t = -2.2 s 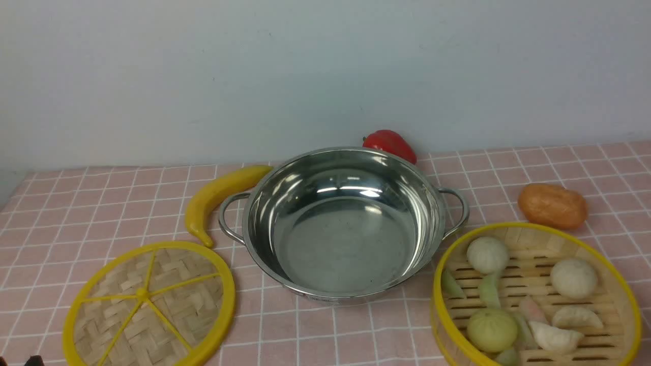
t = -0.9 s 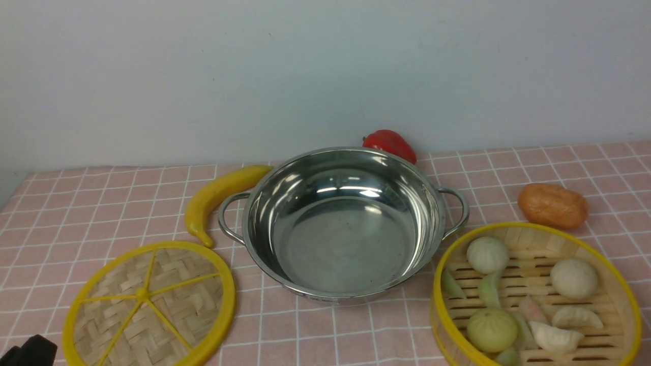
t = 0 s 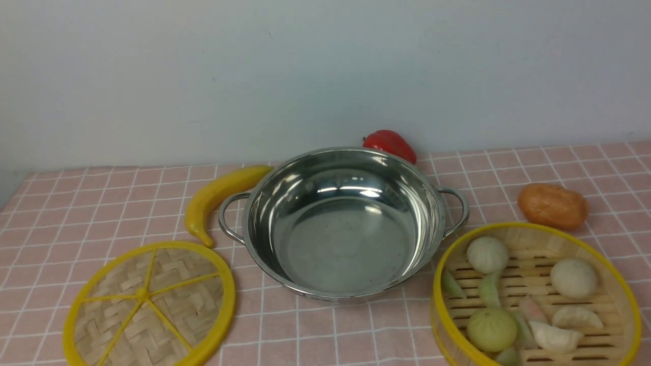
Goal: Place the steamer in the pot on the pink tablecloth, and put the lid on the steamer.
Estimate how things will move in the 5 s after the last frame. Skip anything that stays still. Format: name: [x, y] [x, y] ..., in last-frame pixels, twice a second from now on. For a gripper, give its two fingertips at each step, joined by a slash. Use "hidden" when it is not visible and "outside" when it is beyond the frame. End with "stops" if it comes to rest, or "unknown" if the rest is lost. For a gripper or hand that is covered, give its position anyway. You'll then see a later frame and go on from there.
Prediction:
yellow-rimmed bamboo steamer with dumplings: [536, 310] [536, 310] [536, 310] [536, 310] [520, 294] [481, 255] [442, 216] [360, 198] [343, 215] [343, 225] [343, 225]
robot's left gripper: outside outside [18, 292]/[50, 293] [48, 304]/[76, 305] [48, 304]/[76, 305] [48, 304]/[76, 305] [48, 304]/[76, 305] [48, 304]/[76, 305] [48, 304]/[76, 305] [49, 299]/[77, 300] [100, 281]/[123, 282]
robot's right gripper: outside outside outside [643, 285]/outside [618, 299]/[639, 302] outside [576, 193]/[582, 192] [421, 165]/[426, 164] [410, 193]/[414, 192] [403, 202]/[413, 200] [389, 129]/[425, 125]

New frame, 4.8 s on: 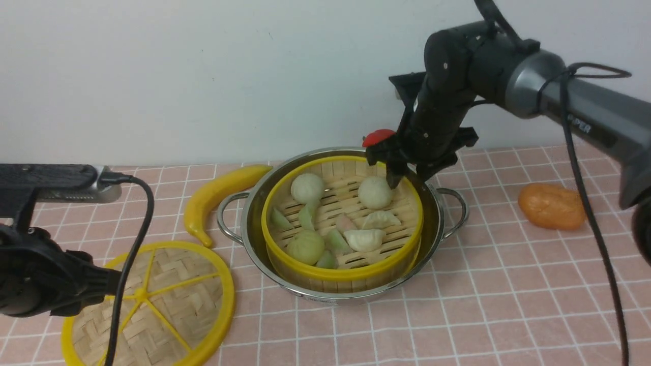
yellow-rimmed woven bamboo lid: [148, 308] [148, 308] [148, 308] [229, 258] [310, 208] [339, 198] [342, 212] stops
robot's left gripper: [74, 290]/[99, 291] [129, 284]/[150, 284] [143, 294]/[154, 294] [68, 206]/[82, 207] [292, 146]/[302, 151] [338, 168]/[348, 174] [340, 181]/[349, 187] [338, 184]/[347, 189] [329, 97]/[374, 119] outside [217, 109]/[217, 109]
robot's right gripper: [391, 180]/[420, 176] outside outside outside outside outside outside outside outside outside outside

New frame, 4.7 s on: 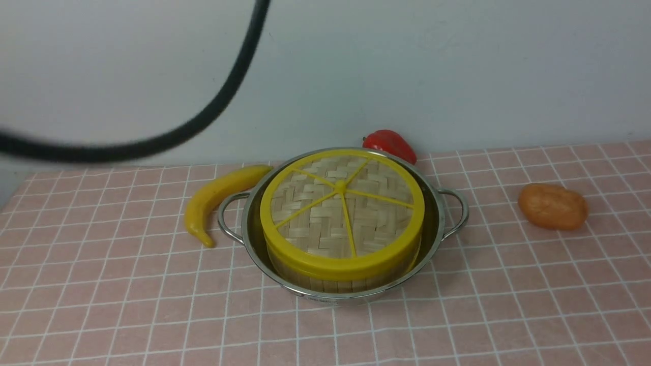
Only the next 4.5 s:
robot's left gripper: outside [215, 185]/[215, 185] [240, 260]/[240, 260] [54, 281]/[56, 282] outside outside outside stops

